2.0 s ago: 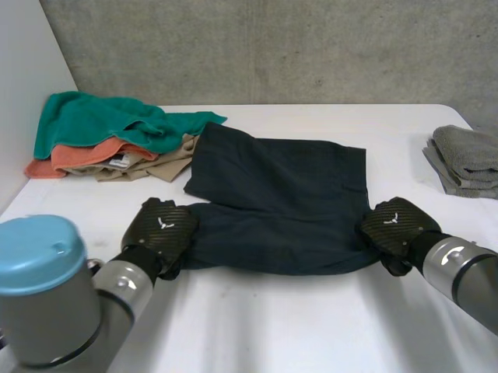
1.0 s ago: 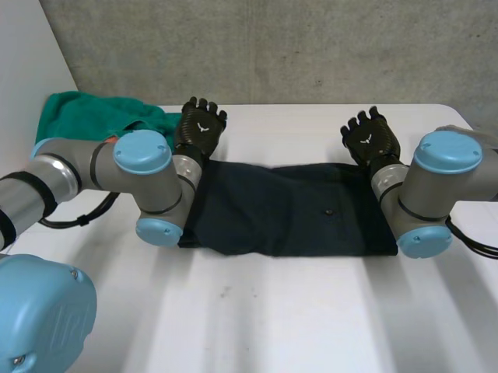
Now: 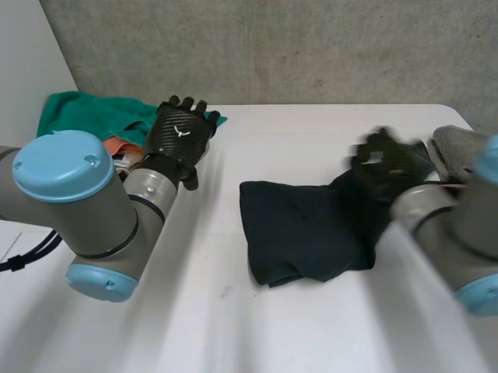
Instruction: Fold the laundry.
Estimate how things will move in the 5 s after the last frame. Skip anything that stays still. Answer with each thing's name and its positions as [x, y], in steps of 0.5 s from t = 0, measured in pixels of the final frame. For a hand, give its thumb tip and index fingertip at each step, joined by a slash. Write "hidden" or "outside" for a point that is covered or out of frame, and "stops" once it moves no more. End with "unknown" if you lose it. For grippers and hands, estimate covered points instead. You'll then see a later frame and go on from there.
dark navy shorts: [327, 221] [306, 226] [288, 230] [283, 231] [281, 214] [300, 176] [383, 162] [465, 148] [465, 152] stops
left robot hand: [191, 186]/[216, 113] [224, 209]/[242, 147] [255, 225]/[273, 168] [278, 217]/[319, 141] [287, 207]/[343, 121] [282, 198]/[339, 114] [291, 197]/[351, 109] [300, 196]/[363, 103] [303, 139]/[359, 21] [142, 133]/[165, 80] [114, 138]/[131, 104]
right robot hand: [364, 190]/[352, 163] [345, 218]/[321, 175] [329, 245]/[297, 189] [322, 270]/[297, 207] [317, 252]/[299, 196] [317, 183]/[305, 152] outside outside outside [388, 231]/[356, 161] [390, 237]/[358, 167]

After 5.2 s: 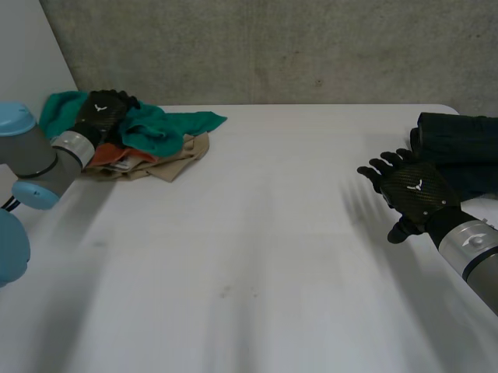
green towel: [121, 124] [127, 120] [257, 128] [265, 191] [271, 241] [273, 241] [278, 240] [296, 213] [294, 163] [280, 79] [277, 182]
left robot hand: [121, 140]/[138, 106] [138, 120]/[147, 103] [279, 58]/[294, 23] [250, 183]/[267, 136] [224, 278]/[240, 224] [214, 263]/[229, 226] [230, 285]/[248, 245] [195, 197]/[206, 168] [154, 110]/[164, 95] [134, 33]/[146, 28] [162, 200]/[178, 169]
right robot hand: [391, 239]/[359, 169] [391, 241]/[358, 173] [426, 213]/[410, 136] [389, 249]/[366, 178] [363, 266]/[339, 209] [376, 223]/[367, 200] [384, 225]/[370, 203] [407, 182]/[391, 155] [421, 123]/[404, 107] [407, 33]/[394, 29] [360, 198]/[341, 175]

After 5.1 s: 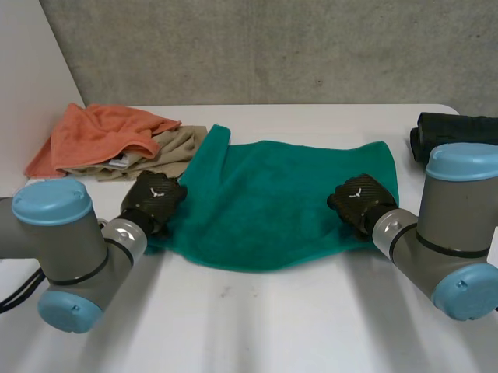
green towel: [277, 202] [277, 202] [282, 203] [286, 204] [288, 199] [291, 191] [289, 205] [288, 198] [298, 165] [290, 175] [277, 198]
left robot hand: [168, 233]/[184, 197] [142, 253]/[162, 198] [163, 234]/[176, 199] [162, 217]/[172, 197] [154, 203]/[162, 182] [141, 177]/[149, 156] [145, 190]/[153, 168] [134, 183]/[143, 161] [81, 144]/[94, 121] [87, 175]/[101, 153] [109, 225]/[123, 203]
right robot hand: [350, 232]/[330, 204] [354, 234]/[331, 204] [380, 242]/[357, 194] [407, 259]/[385, 203] [413, 254]/[395, 217] [417, 225]/[403, 197] [403, 270]/[382, 231] [407, 247]/[390, 213] [483, 132]/[480, 103] [481, 151]/[474, 126] [459, 205]/[443, 181]

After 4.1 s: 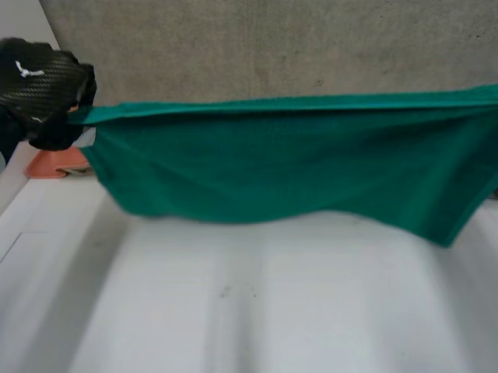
green towel: [300, 158] [287, 180] [274, 202] [270, 225] [270, 233] [264, 223] [286, 227] [314, 232] [262, 235] [260, 244] [257, 253]
left robot hand: [70, 136]/[84, 113] [92, 185]/[106, 163] [113, 235]/[127, 213] [129, 250]/[144, 227] [134, 221]/[151, 193] [133, 214]/[151, 172] [128, 223]/[151, 160] [125, 223]/[148, 155] [125, 227]/[147, 156] [145, 219]/[168, 145] [166, 210]/[189, 135]
right robot hand: [496, 109]/[496, 82] [476, 162]/[467, 137] [455, 215]/[437, 192] [438, 242]/[416, 219] [416, 211]/[397, 188] [398, 199]/[379, 165] [437, 226]/[415, 185] [436, 218]/[424, 199] [205, 239]/[192, 216] [232, 249]/[204, 206] [259, 258]/[216, 196]

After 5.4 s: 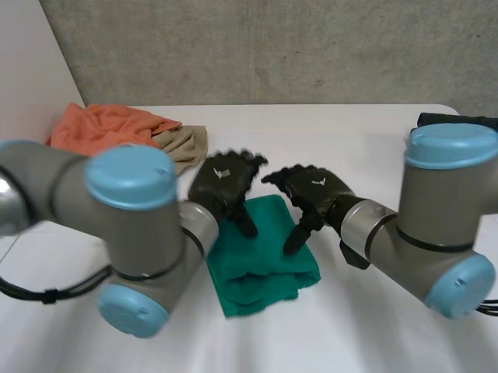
green towel: [258, 256] [257, 256] [254, 256] [243, 237] [259, 226] [282, 216] [286, 214] [284, 208] [324, 153] [459, 69] [477, 138]
left robot hand: [252, 233]/[266, 162] [223, 270]/[229, 199] [269, 233]/[315, 151] [259, 223]/[310, 151] [251, 218]/[300, 145] [244, 214]/[289, 136] [244, 219]/[288, 142] [243, 220]/[287, 144] [240, 219]/[283, 142] [242, 215]/[286, 137] [238, 190]/[276, 107]
right robot hand: [289, 251]/[263, 180] [307, 263]/[279, 199] [279, 322]/[242, 249] [264, 264]/[240, 221] [288, 249]/[262, 206] [322, 245]/[290, 194] [327, 249]/[293, 202] [324, 235]/[292, 187] [354, 168]/[337, 132] [476, 53]/[471, 12] outside

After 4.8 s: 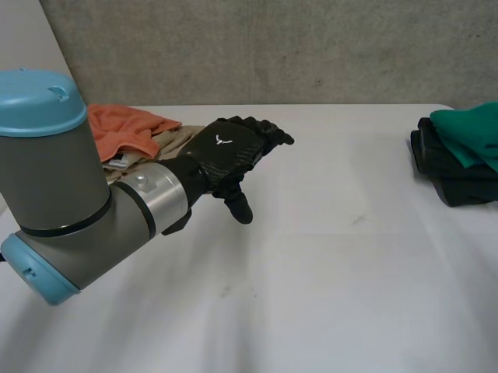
orange towel: [99, 140] [99, 140] [99, 140] [100, 139] [109, 134] [158, 171] [208, 207] [258, 244] [270, 241] [283, 238] [296, 235]
tan shorts: [136, 153] [136, 153] [136, 153] [136, 153] [133, 150] [131, 148] [129, 146] stops
left robot hand: [247, 221]/[293, 142] [224, 145]/[251, 53] [121, 102]/[128, 24] [95, 154]/[100, 134] [118, 101]/[121, 85] [156, 133]/[160, 114] [193, 164]/[199, 142] [230, 196]/[239, 171] [207, 208]/[215, 168] [183, 220]/[191, 166] [160, 232]/[167, 163]
right robot hand: outside outside [374, 224]/[331, 155] [384, 269]/[336, 204] [387, 267]/[342, 201] [373, 264]/[335, 198] [359, 261]/[329, 196] [345, 257]/[322, 193] [359, 249]/[334, 186] [373, 241]/[345, 179] [387, 233]/[357, 173]

